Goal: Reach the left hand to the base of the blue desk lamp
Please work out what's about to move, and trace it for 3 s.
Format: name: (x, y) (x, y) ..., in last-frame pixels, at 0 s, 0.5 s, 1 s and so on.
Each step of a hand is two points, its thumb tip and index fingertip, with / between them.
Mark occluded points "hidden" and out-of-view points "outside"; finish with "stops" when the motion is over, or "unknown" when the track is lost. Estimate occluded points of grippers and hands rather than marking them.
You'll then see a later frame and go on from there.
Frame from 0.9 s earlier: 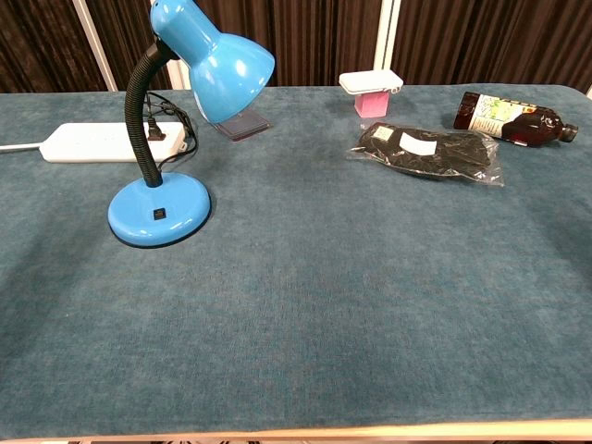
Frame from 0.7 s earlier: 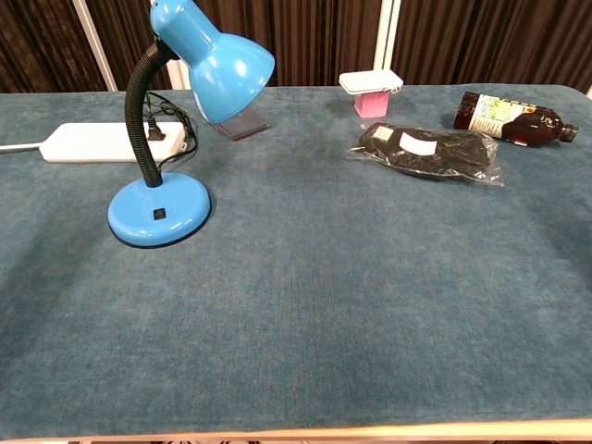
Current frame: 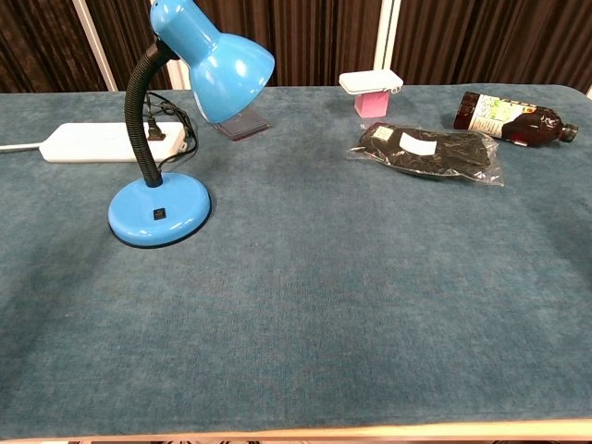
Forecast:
left robot hand: outside (5, 226)/(57, 155) (90, 253)/(135, 197) (111, 263)/(152, 208) (120, 270)/(163, 212) (121, 269)/(163, 205) (134, 233)/(169, 159)

